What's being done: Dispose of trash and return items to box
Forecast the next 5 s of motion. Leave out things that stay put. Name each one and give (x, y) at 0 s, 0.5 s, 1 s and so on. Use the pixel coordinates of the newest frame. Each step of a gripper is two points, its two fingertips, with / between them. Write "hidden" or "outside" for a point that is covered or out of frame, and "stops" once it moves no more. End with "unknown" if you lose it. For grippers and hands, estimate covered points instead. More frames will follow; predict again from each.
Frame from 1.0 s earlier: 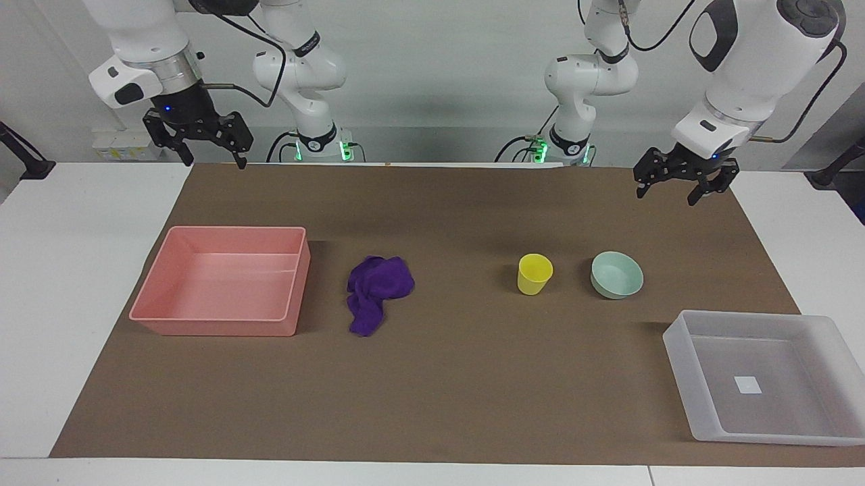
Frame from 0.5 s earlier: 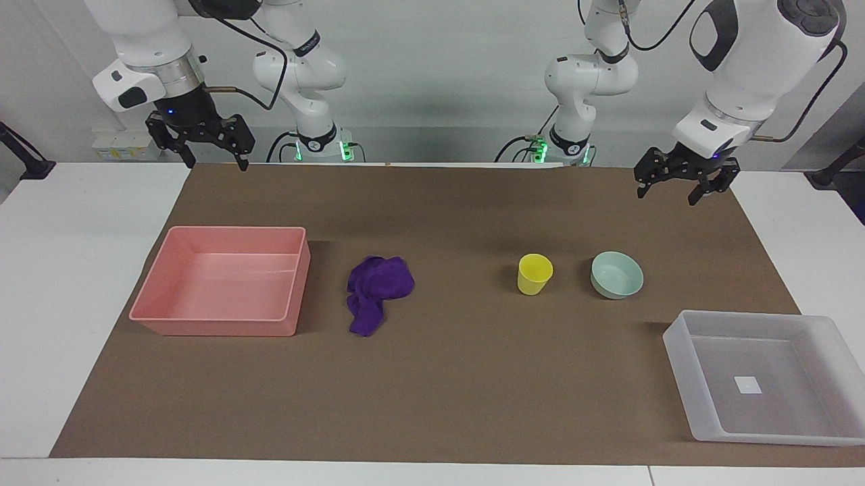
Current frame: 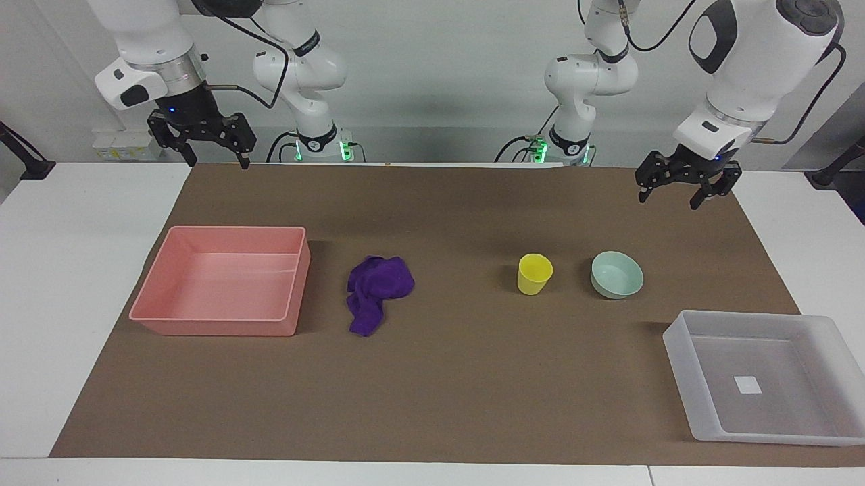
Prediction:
purple cloth: (377, 289) (377, 289) (377, 289) (377, 289) (377, 290) (375, 290) (372, 275) (317, 261) (231, 260) (243, 284) (252, 289)
pale green bowl: (616, 275) (616, 275) (616, 275) (615, 275) (613, 272) (636, 274) (690, 296) (734, 339) (738, 367) stops
robot's left gripper: (646, 199)/(693, 205) (647, 220)/(693, 224) (634, 254)/(674, 255) (615, 267)/(651, 268) (623, 275)/(638, 275) (652, 276)/(653, 276) (721, 294)/(722, 294) (763, 339)/(765, 339) (764, 364)/(766, 363) (754, 362)/(766, 360) (737, 343)/(781, 339)
robot's right gripper: (195, 163)/(244, 166) (205, 174)/(254, 176) (294, 228)/(338, 227) (327, 279)/(365, 278) (350, 286)/(386, 284) (365, 289)/(374, 289) (370, 271)/(373, 271) (320, 244)/(323, 244) (230, 250)/(233, 251) (239, 278)/(242, 279) (230, 282)/(254, 286)

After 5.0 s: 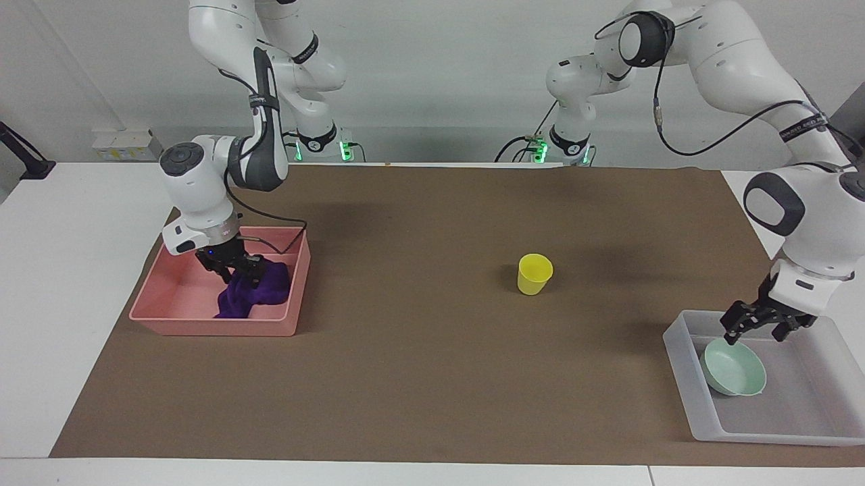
yellow cup: (534, 274) (534, 274) (534, 274) (534, 275) (575, 284) (672, 303) (744, 340) (737, 356) stops
robot's left gripper: (733, 340)/(777, 336) (617, 272)/(661, 275) (546, 273)/(585, 278) (535, 279)/(556, 282) (585, 285)/(586, 285) (698, 300)/(700, 300) (762, 339)/(763, 339) (745, 353)/(750, 351) (725, 333)/(765, 329) (647, 274)/(692, 279) (653, 212)/(702, 219)
robot's right gripper: (229, 281)/(254, 286) (219, 247)/(260, 252) (202, 201)/(248, 206) (179, 159)/(227, 165) (180, 166)/(227, 172) stops

